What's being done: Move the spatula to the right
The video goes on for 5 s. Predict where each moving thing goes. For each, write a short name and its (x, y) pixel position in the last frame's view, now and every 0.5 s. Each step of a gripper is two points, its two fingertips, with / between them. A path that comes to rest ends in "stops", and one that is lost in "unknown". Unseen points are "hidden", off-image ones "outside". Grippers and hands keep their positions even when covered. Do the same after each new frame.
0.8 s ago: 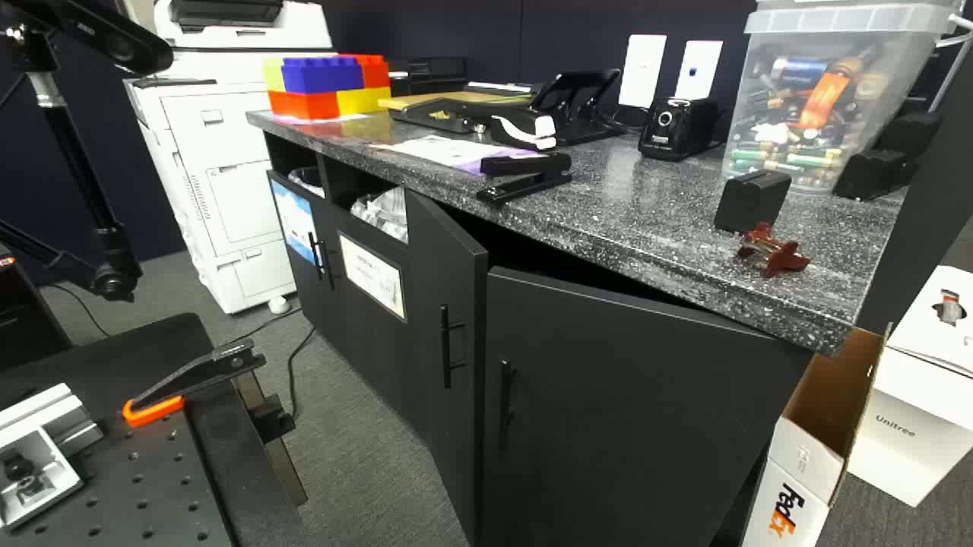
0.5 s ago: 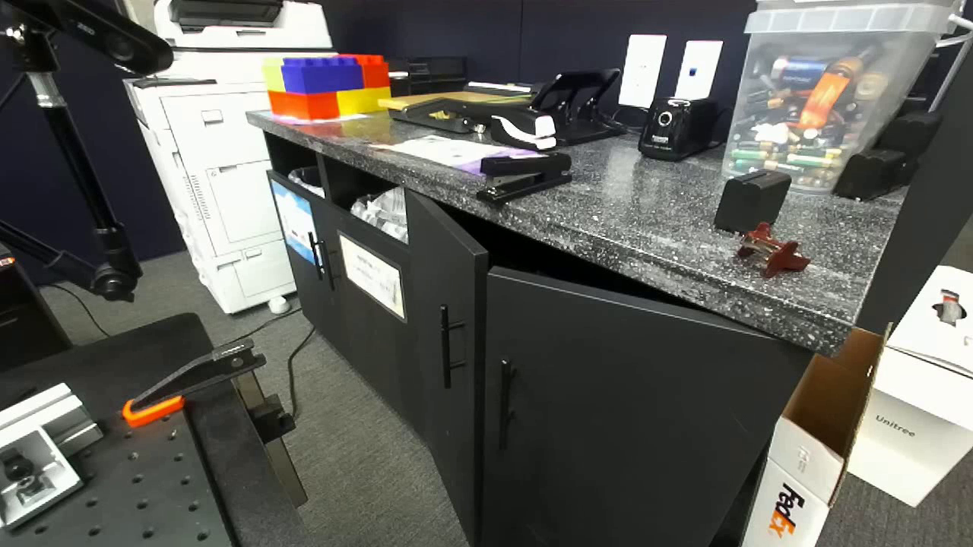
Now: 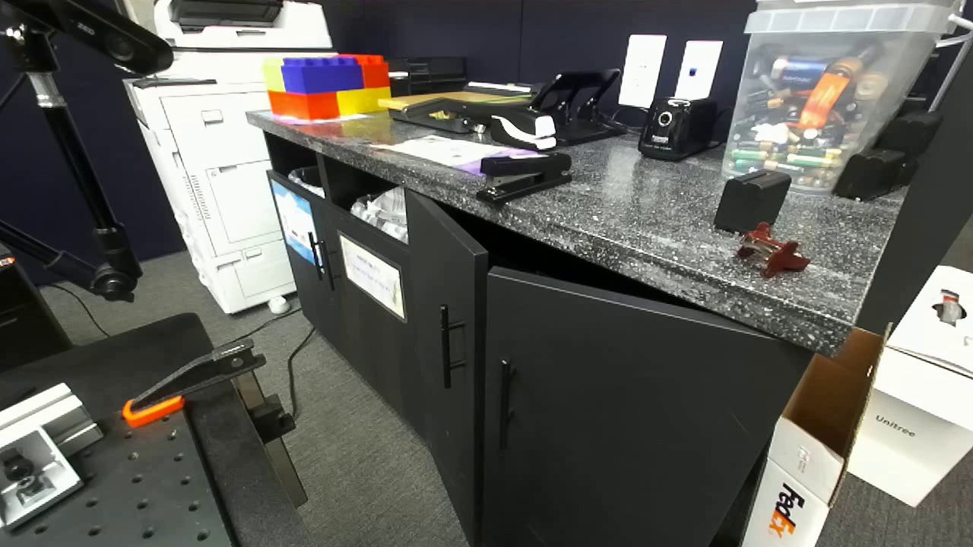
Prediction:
black stapler: (525, 176) (525, 176) (525, 176) (525, 176) (525, 176) (525, 176) (525, 173) (529, 154) (589, 179) (618, 203) (627, 214)
black Robotiq gripper: outside outside (529, 85)/(585, 90) (522, 115)/(569, 125) (514, 144)/(552, 153) (519, 159)/(548, 174) (522, 167)/(537, 182) (530, 156)/(540, 168) (595, 183)/(606, 196) (621, 201)/(636, 216) (617, 205)/(645, 223)

